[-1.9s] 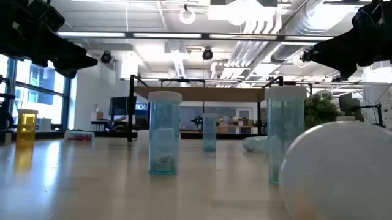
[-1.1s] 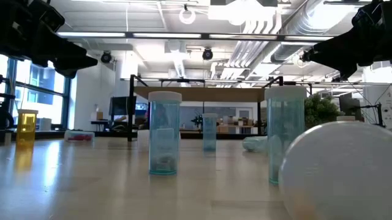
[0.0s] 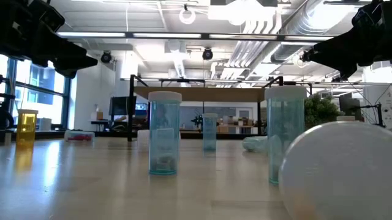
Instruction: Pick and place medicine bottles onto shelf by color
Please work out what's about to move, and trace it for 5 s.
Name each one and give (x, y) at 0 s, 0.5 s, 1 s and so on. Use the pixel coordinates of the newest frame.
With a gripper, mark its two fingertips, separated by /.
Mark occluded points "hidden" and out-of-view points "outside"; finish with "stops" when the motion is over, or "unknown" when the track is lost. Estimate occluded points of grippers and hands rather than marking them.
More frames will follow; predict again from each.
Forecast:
robot's left gripper: (97, 63)/(86, 55) (97, 63)/(87, 55) (97, 63)/(87, 55) (97, 63)/(87, 55) (97, 63)/(87, 55) (97, 63)/(87, 55) (97, 63)/(86, 55) (97, 63)/(87, 55) (97, 63)/(87, 55) (98, 63)/(90, 54) (99, 57)/(91, 46)

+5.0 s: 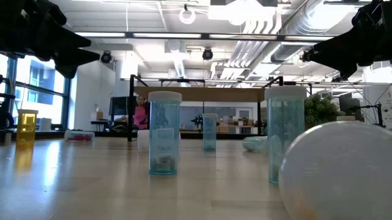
amber pill bottle with white cap: (26, 129) (26, 129) (26, 129) (26, 129) (26, 129) (26, 129) (26, 129) (27, 129) (27, 129) (45, 119) (88, 91)
robot's left gripper: (99, 57)/(91, 46) (102, 46)/(93, 31) (100, 2)/outside (103, 30)/(97, 19) (79, 76)/(78, 69) (63, 95)/(68, 88) (42, 106)/(49, 103) (30, 115)/(37, 116) (27, 119)/(31, 121) (52, 109)/(53, 109) (133, 46)/(135, 44)

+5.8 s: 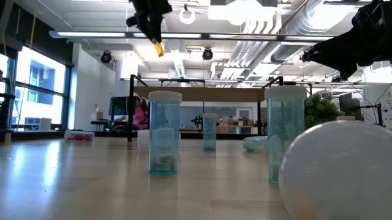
amber pill bottle with white cap: (157, 47) (159, 73) (159, 80) (159, 84) stops
robot's left gripper: (154, 44)/(158, 44) (155, 70)/(159, 69) (154, 77)/(158, 77) (155, 81)/(159, 81) (155, 82)/(160, 82) (159, 77)/(165, 76) (159, 50)/(164, 48) (159, 45)/(163, 41) (160, 51)/(163, 46) (158, 43)/(159, 34) (162, 33)/(161, 23)
robot's right gripper: (312, 49)/(308, 58) (312, 49)/(308, 58) (312, 49)/(308, 58) (312, 49)/(308, 58) (312, 49)/(308, 58) (312, 49)/(308, 58) (312, 46)/(308, 56) (314, 44)/(308, 54) (315, 24)/(309, 34) outside/(310, 8) outside/(288, 10)

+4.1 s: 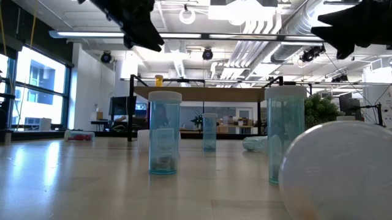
blue pill bottle with white cap: (209, 133) (209, 133) (209, 133) (209, 133) (209, 133) (209, 133) (209, 133) (209, 133) (209, 113) (212, 85) (229, 73)
robot's left gripper: (160, 50)/(163, 44) (160, 38)/(160, 28) (162, 32)/(161, 22) stops
robot's right gripper: (317, 18)/(310, 29) outside/(307, 3) (290, 3)/(284, 16) (264, 59)/(263, 65) (236, 83)/(236, 87) (217, 97)/(219, 100) (202, 109)/(206, 111) (199, 120)/(203, 120) (200, 120)/(202, 120) (206, 59)/(208, 60) (238, 18)/(242, 20)

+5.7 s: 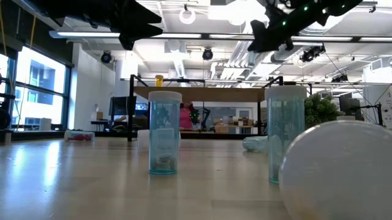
blue pill bottle with white cap: (253, 56) (251, 72) (249, 84) stops
robot's left gripper: (163, 31)/(162, 21) (163, 31)/(162, 21) (163, 31)/(162, 21) (163, 31)/(162, 21) (162, 34)/(161, 24) (159, 44)/(159, 34) (152, 51)/(153, 41) (119, 49)/(107, 34) (65, 53)/(43, 35) (9, 66)/outside outside
robot's right gripper: (247, 51)/(252, 52) (243, 72)/(247, 73) (243, 80)/(247, 81) (243, 81)/(248, 82) (243, 68)/(251, 70) (253, 49)/(258, 53) (258, 32)/(262, 38) (259, 27)/(262, 34) (261, 31)/(264, 38) stops

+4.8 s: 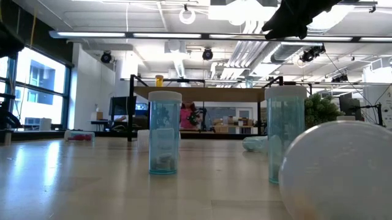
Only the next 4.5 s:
clear pill bottle with white cap: hidden hidden hidden hidden hidden hidden (110, 47) (160, 25) (174, 27) (185, 47)
robot's left gripper: outside outside outside outside outside (8, 91)/outside (133, 30)/(130, 29) (167, 19)/(169, 19) (173, 15)/(177, 14) (184, 44)/(188, 43)

